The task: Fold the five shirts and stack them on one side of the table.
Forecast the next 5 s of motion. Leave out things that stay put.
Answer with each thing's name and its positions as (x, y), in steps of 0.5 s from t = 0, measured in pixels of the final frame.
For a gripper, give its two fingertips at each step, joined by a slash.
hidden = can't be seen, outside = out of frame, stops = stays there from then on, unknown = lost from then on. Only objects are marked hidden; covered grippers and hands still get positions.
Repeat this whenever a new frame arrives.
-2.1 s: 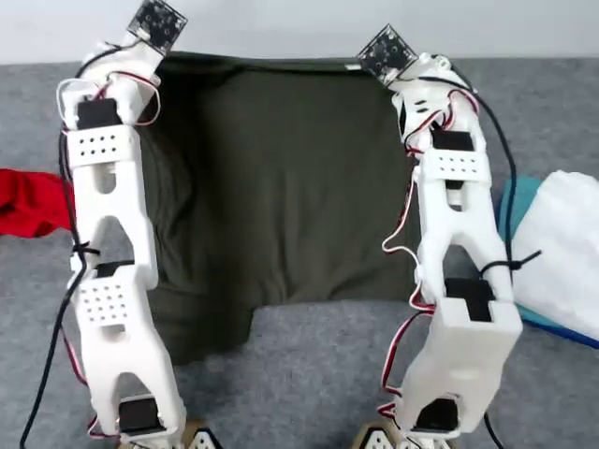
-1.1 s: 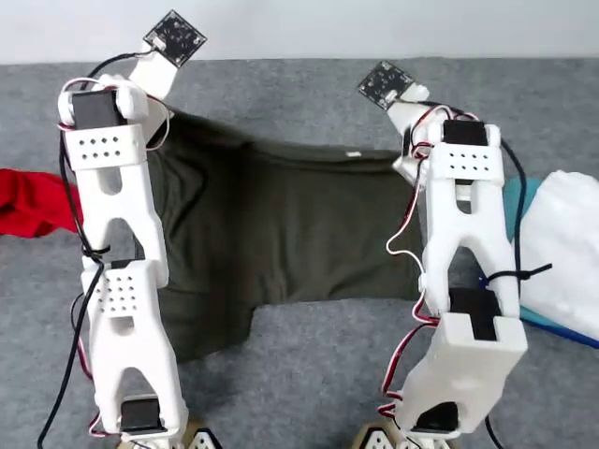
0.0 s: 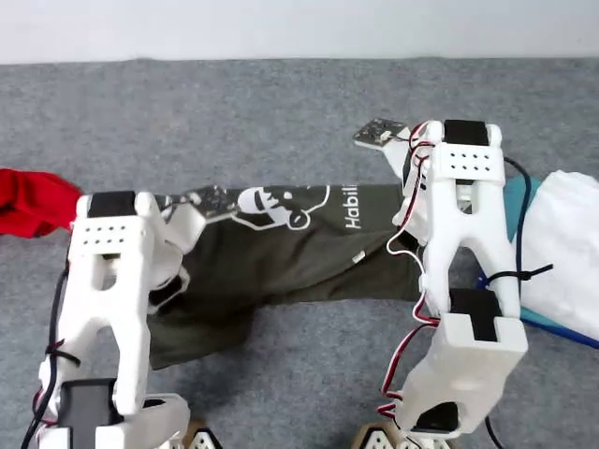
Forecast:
left gripper: (153, 290)/(148, 287) (149, 306)/(144, 303) (146, 307)/(136, 302) (154, 284)/(137, 276) (159, 256)/(135, 247) (138, 228)/(115, 222) outside outside outside outside outside
right gripper: (414, 229)/(418, 226) (414, 231)/(418, 228) (412, 233)/(430, 223) (401, 225)/(420, 213) (390, 213)/(408, 201) (391, 195)/(408, 183) (328, 233)/(339, 220) (249, 285)/(252, 270) (192, 330)/(191, 312) (181, 343)/(180, 325) (185, 331)/(184, 317)

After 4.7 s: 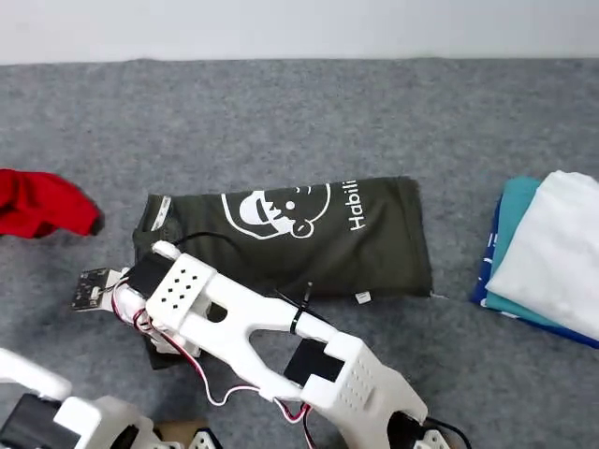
right gripper: (180, 342)/(180, 326) (188, 324)/(187, 311) (196, 327)/(194, 310) (188, 327)/(186, 314) (180, 327)/(179, 319) (203, 283)/(203, 275) (225, 242)/(227, 231) (209, 252)/(211, 240) (224, 258)/(226, 249) (237, 248)/(239, 240) (206, 277)/(207, 266)

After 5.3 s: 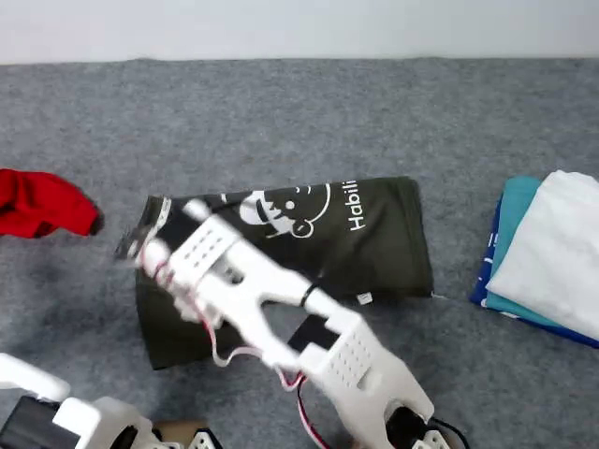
dark green printed T-shirt: (270, 255) (270, 255) (270, 256) (274, 252) (286, 242) stops
right gripper: (205, 319)/(203, 304) (195, 349)/(193, 332) (191, 356)/(190, 345) (206, 318)/(206, 311) (235, 270)/(236, 263) (237, 244)/(240, 230) (231, 239)/(234, 228) (223, 238)/(226, 230) (210, 230)/(212, 222) (196, 222)/(199, 215) (231, 216)/(235, 209)

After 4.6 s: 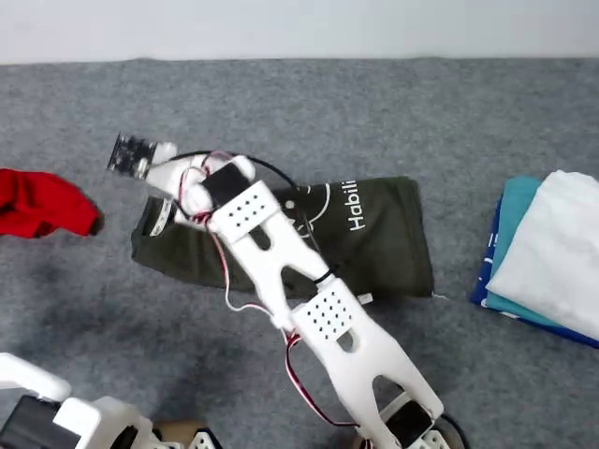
dark green printed T-shirt: (288, 240) (288, 240) (288, 240) (288, 240) (288, 240) (288, 240) (289, 242) (288, 243) (287, 243) (285, 243) (258, 243)
right gripper: (194, 221)/(197, 213) (241, 215)/(244, 208) (320, 201)/(329, 195) (363, 218)/(388, 213) (372, 232)/(416, 232) (389, 241)/(425, 242) (407, 243)/(418, 243) (389, 232)/(395, 231) (364, 219)/(369, 216) (338, 205)/(343, 201) (257, 222)/(260, 218)

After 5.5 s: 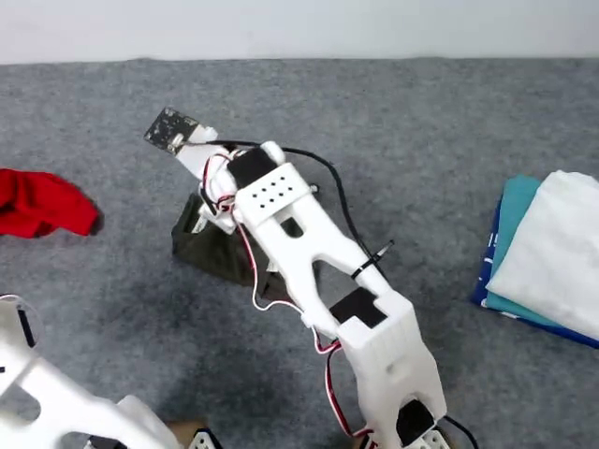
right gripper: (226, 225)/(229, 221) (189, 223)/(193, 211) (291, 223)/(297, 213) (228, 231)/(232, 223) (219, 236)/(222, 229) (232, 244)/(235, 237) (189, 256)/(191, 248) (197, 252)/(200, 245) (205, 249)/(208, 241) (226, 247)/(230, 240) (251, 246)/(255, 239)

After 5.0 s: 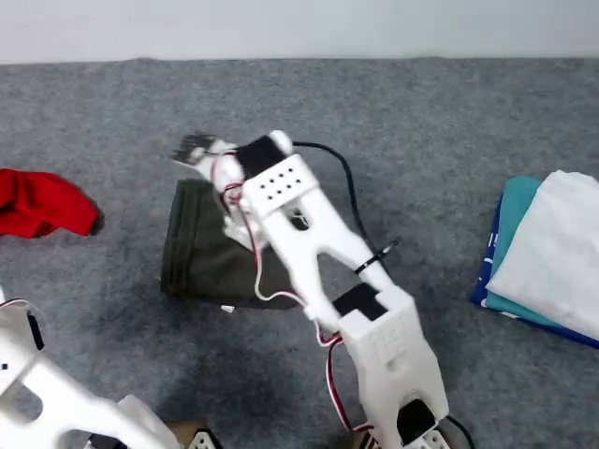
dark green printed T-shirt: (241, 243) (243, 244) (243, 244) (243, 244) (243, 244) (243, 244) (243, 244) (243, 245) (287, 234) (341, 219) (359, 211)
right gripper: (251, 246)/(255, 239) (273, 248)/(277, 241) (288, 217)/(293, 211) (304, 211)/(310, 206) (306, 209)/(315, 202) (276, 256)/(314, 254) (284, 270)/(325, 268) (293, 267)/(308, 264) (342, 244)/(349, 240) (401, 217)/(407, 212) (419, 203)/(424, 197)

